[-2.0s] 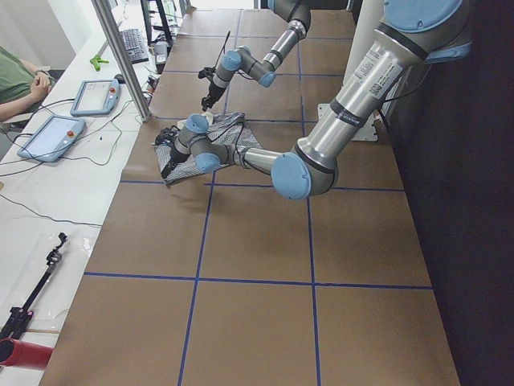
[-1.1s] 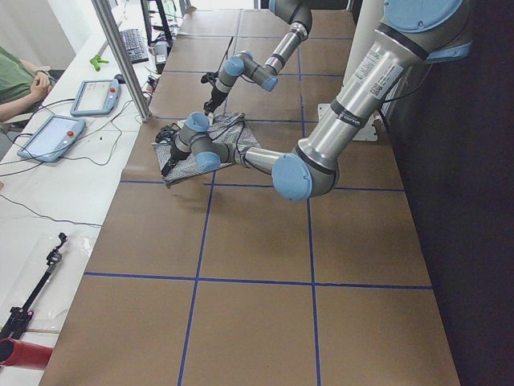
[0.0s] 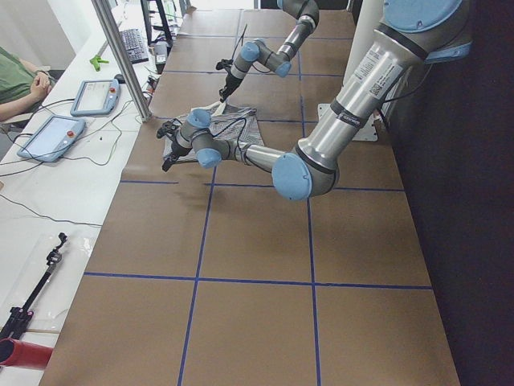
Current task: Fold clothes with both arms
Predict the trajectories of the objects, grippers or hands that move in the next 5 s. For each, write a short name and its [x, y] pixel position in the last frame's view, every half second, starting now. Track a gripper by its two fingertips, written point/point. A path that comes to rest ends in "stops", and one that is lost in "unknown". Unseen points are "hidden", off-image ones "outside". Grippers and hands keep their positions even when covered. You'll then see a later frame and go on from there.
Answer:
striped polo shirt: [215, 133] [220, 128] [224, 122] stops
robot's left gripper: [165, 170]/[176, 158] [167, 168]/[178, 156] [169, 166]/[180, 154] [172, 164]/[183, 152] stops
robot's right gripper: [222, 103]/[222, 102] [237, 97]/[237, 97] [239, 94]/[240, 93] [245, 89]/[249, 82] [262, 100]/[262, 90] [274, 107]/[271, 97] [272, 106]/[270, 101] [267, 101]/[267, 101] [266, 98]/[266, 98] [275, 100]/[275, 99] [276, 101]/[275, 94]

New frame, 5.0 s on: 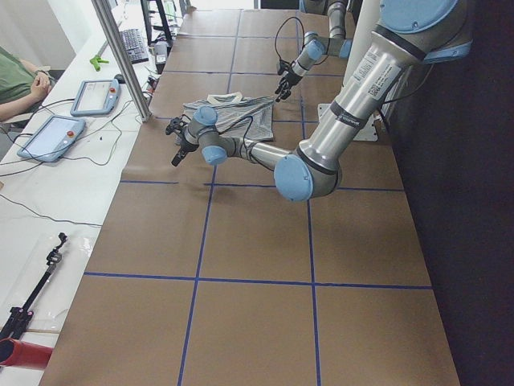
robot's right gripper: [277, 102]/[276, 95] [262, 97]/[261, 86] [249, 104]/[249, 92] [249, 106]/[249, 94] [246, 100]/[245, 87] [242, 94]/[242, 80] [235, 95]/[235, 82] [228, 103]/[229, 90] [227, 106]/[228, 92] [226, 105]/[227, 91] [219, 93]/[220, 79]

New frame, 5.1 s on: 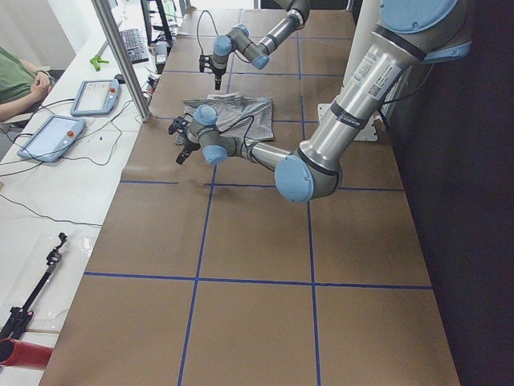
robot's left gripper: [181, 164]/[191, 150] [181, 160]/[191, 147] [181, 151]/[192, 138] [182, 146]/[193, 133] [181, 144]/[193, 131] [183, 145]/[194, 132] [188, 141]/[199, 127] [213, 139]/[220, 122] [245, 142]/[248, 125] [262, 145]/[261, 133] [268, 140]/[267, 135]
robot's right gripper: [218, 91]/[219, 77] [214, 90]/[215, 78] [209, 94]/[213, 83] [205, 100]/[209, 89] [204, 106]/[208, 95] [201, 98]/[203, 85] [202, 87]/[204, 75] [219, 77]/[222, 68] [241, 74]/[246, 70] [245, 76]/[250, 74] [245, 76]/[251, 74]

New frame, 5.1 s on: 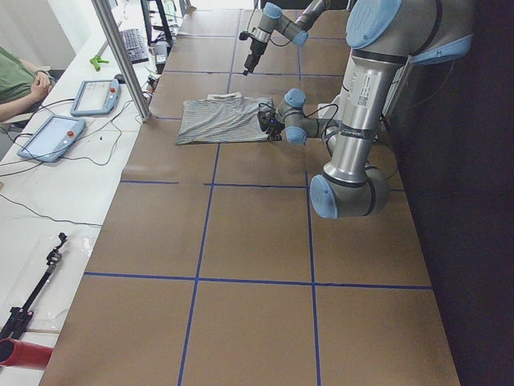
robot's right gripper: [245, 76]/[251, 74] [245, 76]/[251, 74] [245, 76]/[251, 74] [246, 76]/[251, 74] [248, 82]/[254, 79] [256, 94]/[264, 88] [261, 103]/[268, 96] [261, 107]/[269, 101] [260, 109]/[268, 103] [260, 110]/[267, 104] [263, 108]/[263, 107]

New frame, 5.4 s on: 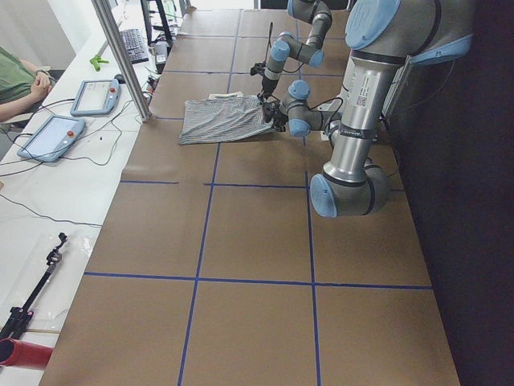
striped polo shirt: [227, 118] [244, 117] [254, 117] [251, 120] [248, 122] stops
robot's left gripper: [273, 127]/[273, 127] [285, 106]/[285, 105] [292, 95]/[292, 95] [269, 100]/[269, 100] [245, 110]/[245, 109] [234, 122]/[234, 122] [231, 131]/[231, 131] [224, 134]/[225, 127] [214, 141]/[220, 126] stops
robot's right gripper: [262, 106]/[263, 105] [270, 91]/[271, 90] [282, 81]/[283, 80] [264, 87]/[264, 86] [242, 98]/[243, 98] [235, 106]/[236, 106] [235, 108]/[236, 107] [232, 108]/[236, 104] [237, 112]/[243, 103] [248, 120]/[250, 108] [243, 119]/[245, 107]

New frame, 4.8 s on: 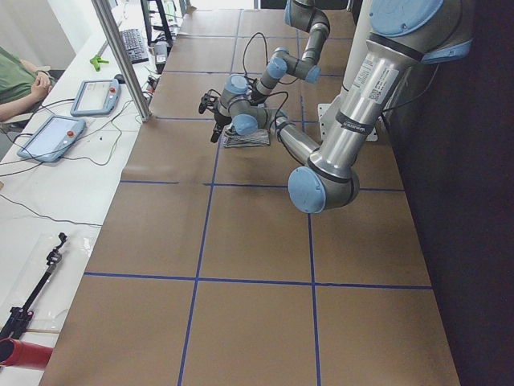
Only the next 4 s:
robot's left gripper: [213, 142]/[219, 127] [213, 142]/[219, 127] [213, 142]/[220, 127] [218, 140]/[223, 125] [229, 134]/[231, 120] [227, 141]/[229, 128] [213, 154]/[217, 141] [197, 164]/[204, 150] [196, 158]/[204, 144]
robot's right gripper: [246, 120]/[249, 108] [232, 118]/[235, 106] [209, 108]/[214, 96] [197, 94]/[202, 84] [202, 88]/[207, 78] [203, 87]/[208, 78] [203, 87]/[208, 78] [208, 88]/[212, 79] [235, 89]/[239, 79]

